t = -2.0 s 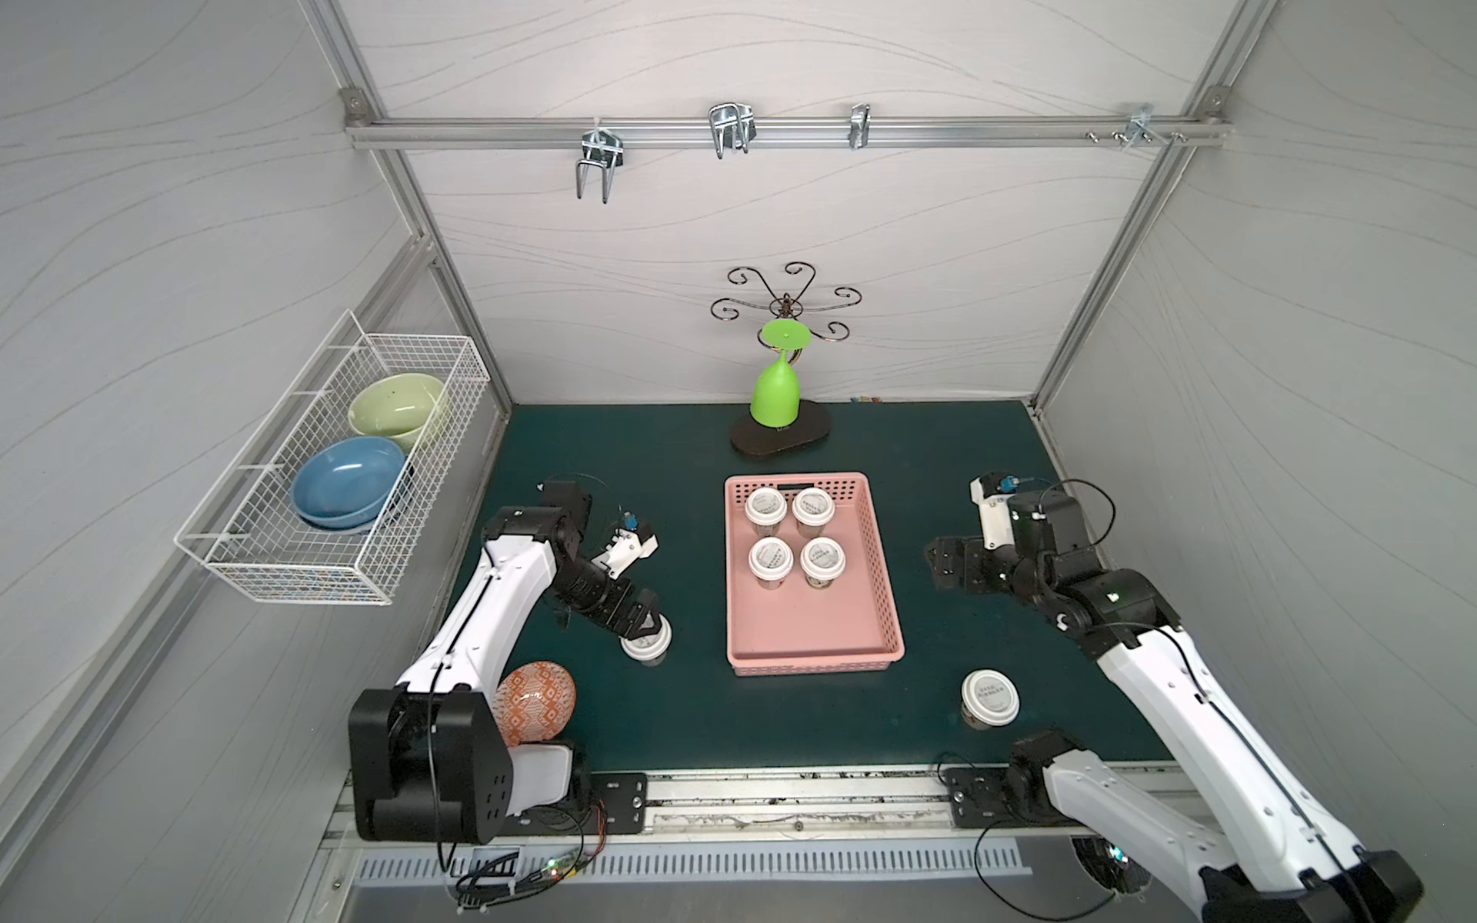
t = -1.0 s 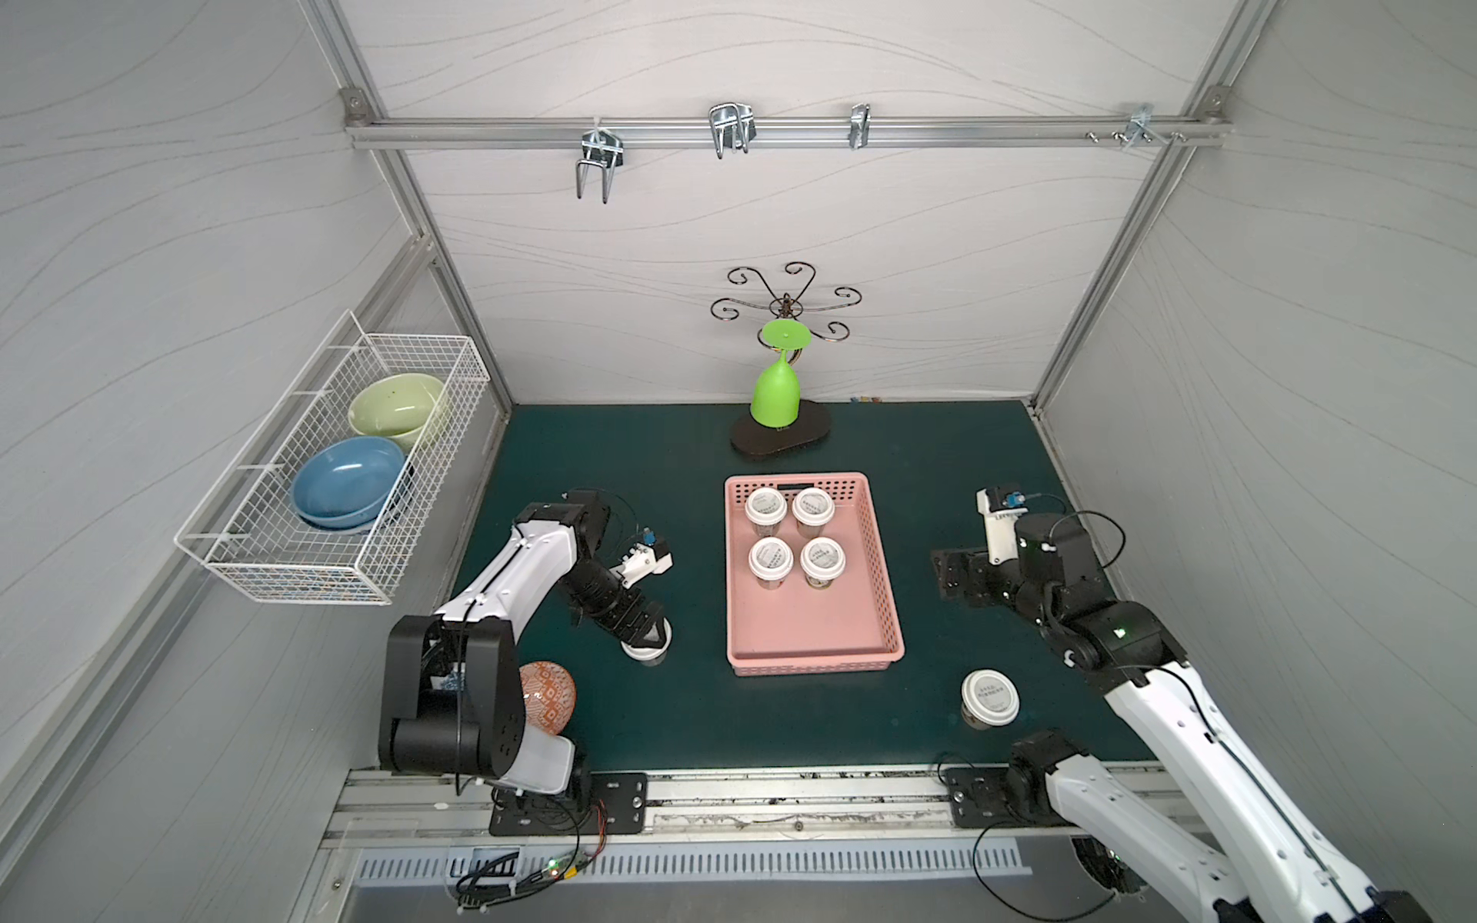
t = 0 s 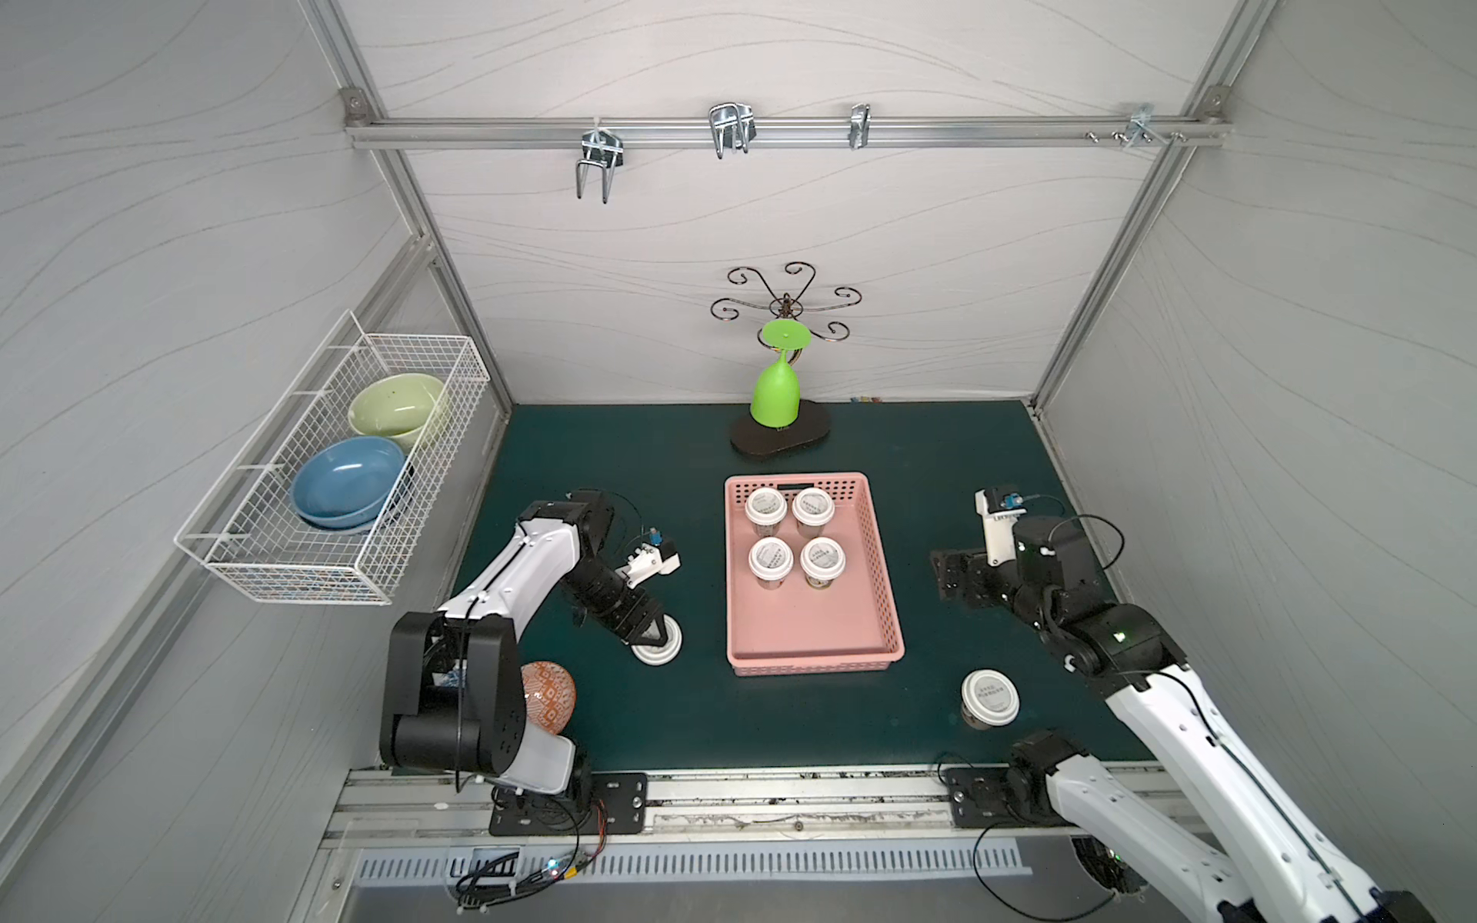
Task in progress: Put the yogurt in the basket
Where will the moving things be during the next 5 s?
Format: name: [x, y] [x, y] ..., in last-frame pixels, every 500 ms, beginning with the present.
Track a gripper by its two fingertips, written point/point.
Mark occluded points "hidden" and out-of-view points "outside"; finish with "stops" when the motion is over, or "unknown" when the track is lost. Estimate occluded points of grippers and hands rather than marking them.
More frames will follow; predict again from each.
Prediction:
white-lidded yogurt cup: [655, 639] [652, 639] [651, 639] [654, 633] [705, 577] [756, 607] [773, 616] stops
robot's left gripper: [643, 627]/[665, 643] [641, 623]/[670, 645] [642, 626]/[668, 646] [646, 623]/[668, 641] [701, 565]/[721, 589] [752, 595]/[771, 620] [768, 604]/[787, 629] [768, 606]/[790, 633] [762, 578]/[793, 617] [695, 525]/[741, 551] [645, 514]/[695, 519]
robot's right gripper: [936, 553]/[998, 544] [936, 553]/[998, 544] [937, 553]/[998, 544] [937, 553]/[998, 544] [936, 554]/[998, 544] [938, 553]/[999, 544] [956, 584]/[1020, 600] [967, 655]/[1034, 682] [970, 669]/[1038, 699] [958, 672]/[1024, 702] [957, 671]/[1024, 696]

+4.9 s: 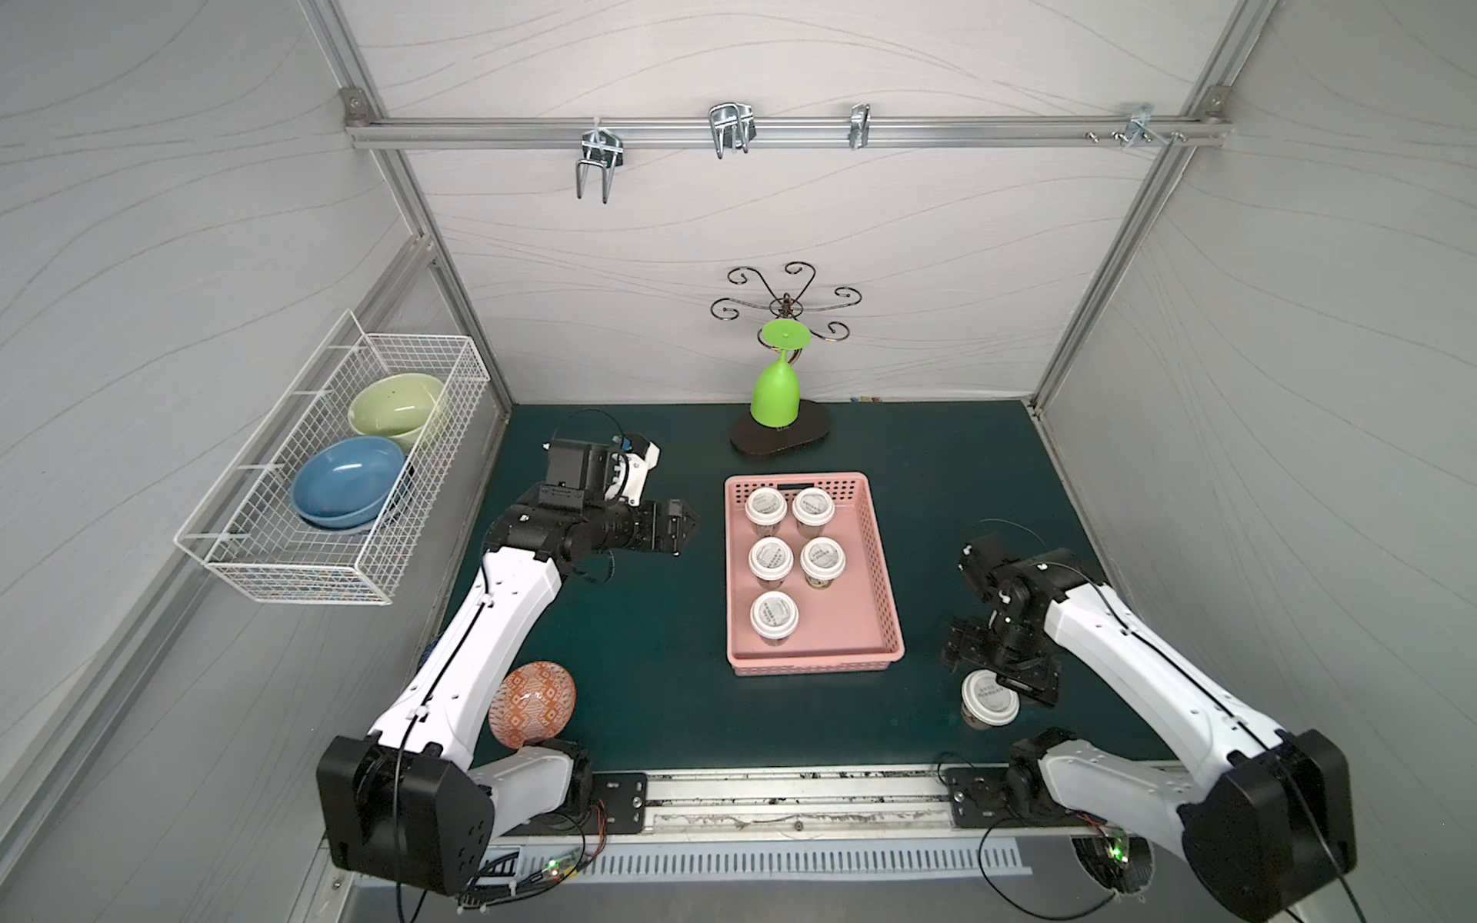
white-lidded yogurt cup: [988, 699] [988, 699] [988, 699] [981, 694] [976, 691] [972, 688] [972, 662] [931, 628] [874, 617] [835, 618] [834, 618]
robot's left gripper: [648, 516]/[698, 523] [637, 516]/[687, 518] [635, 516]/[685, 517] [635, 514]/[685, 515] [636, 515]/[685, 516] [636, 517]/[685, 518] [635, 516]/[685, 517] [627, 520]/[678, 521] [618, 521]/[669, 522] stops
robot's right gripper: [956, 670]/[1023, 696] [949, 683]/[1016, 700] [953, 691]/[1016, 703] [946, 679]/[1013, 690] [947, 680]/[1010, 689] [951, 680]/[1002, 688] [951, 657]/[1003, 666] [923, 614]/[976, 617] [843, 605]/[889, 597] [816, 618]/[859, 604] [808, 617]/[857, 599]

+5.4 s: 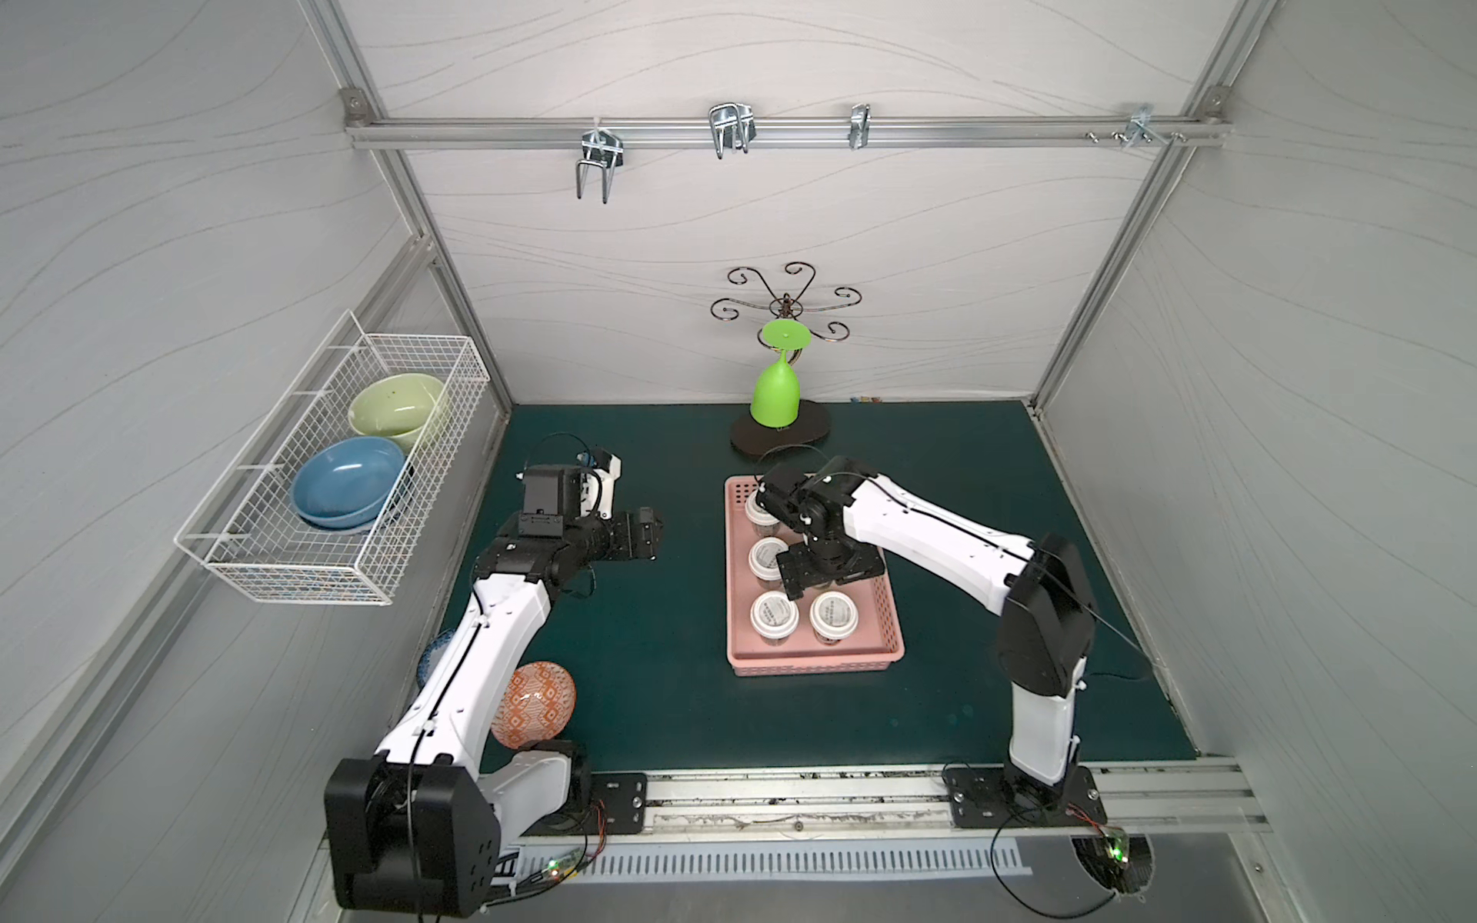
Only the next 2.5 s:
robot's left gripper: [610, 523]/[663, 524] [592, 510]/[647, 512] [594, 520]/[647, 524] [593, 524]/[645, 527] [583, 531]/[635, 530] [576, 531]/[629, 528]
robot's right gripper: [802, 592]/[858, 574] [868, 510]/[931, 505] [964, 480]/[1031, 488] [989, 513]/[1054, 525] [968, 533]/[1027, 542] [951, 529]/[1008, 533]

